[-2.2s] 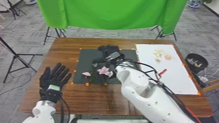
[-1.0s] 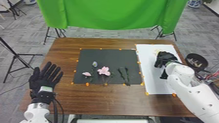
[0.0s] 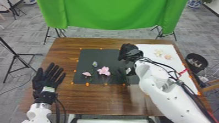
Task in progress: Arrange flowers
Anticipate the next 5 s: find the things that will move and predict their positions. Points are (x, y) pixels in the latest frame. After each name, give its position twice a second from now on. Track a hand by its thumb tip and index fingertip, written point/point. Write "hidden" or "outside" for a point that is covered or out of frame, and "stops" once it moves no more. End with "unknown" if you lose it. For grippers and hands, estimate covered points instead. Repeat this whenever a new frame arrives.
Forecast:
cream flower head: (158, 53) (158, 53) (158, 53) (158, 53) (158, 53) hidden hidden (136, 52) (118, 65) (120, 66) (122, 68)
right robot hand: (119, 60)/(121, 55) (115, 66)/(117, 61) (111, 72)/(112, 67) (111, 65)/(114, 55) (148, 56)/(151, 46) (157, 57)/(157, 50) (154, 55)/(155, 49) (136, 54)/(138, 49) (116, 66)/(116, 61) (117, 68)/(118, 63) (118, 70)/(119, 65)

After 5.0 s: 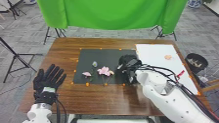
peach flower head: (168, 57) (168, 57) (168, 57) (167, 57) (164, 60) (152, 65) (140, 70) (132, 74) (131, 79) stops
left robot hand: (41, 69)/(53, 64) (41, 69)/(53, 65) (43, 66)/(55, 61) (44, 67)/(54, 62) (44, 68)/(55, 63) (44, 68)/(55, 63) (44, 68)/(55, 63) (44, 68)/(55, 63) (42, 69)/(53, 64) (37, 66)/(49, 60) (25, 59)/(38, 53)
right robot hand: (118, 70)/(119, 65) (120, 67)/(119, 52) (164, 52)/(164, 39) (168, 61)/(167, 55) (164, 64)/(164, 58) (152, 68)/(152, 62) (141, 72)/(141, 67) (133, 73)/(134, 65) (131, 70)/(133, 54) (139, 49)/(144, 37) (158, 36)/(158, 26)

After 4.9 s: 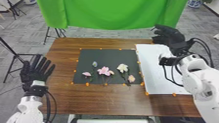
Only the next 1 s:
left robot hand: (26, 62)/(39, 55) (22, 49)/(35, 43) (30, 50)/(43, 44)
right robot hand: (153, 39)/(156, 26) (178, 26)/(165, 26) (184, 33)/(171, 34)

